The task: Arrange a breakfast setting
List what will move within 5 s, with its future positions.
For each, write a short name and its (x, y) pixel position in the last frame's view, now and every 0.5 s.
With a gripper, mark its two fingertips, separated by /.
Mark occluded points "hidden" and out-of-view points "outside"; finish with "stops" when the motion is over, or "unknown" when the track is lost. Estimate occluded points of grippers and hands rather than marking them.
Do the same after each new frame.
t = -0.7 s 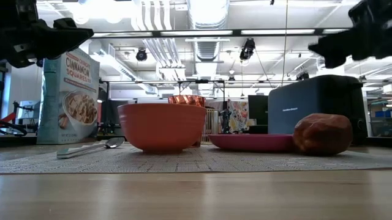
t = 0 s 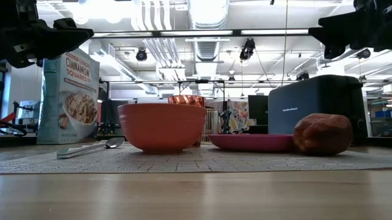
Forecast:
robot's right gripper: (312, 35)/(304, 42) (309, 49)/(302, 58) stops

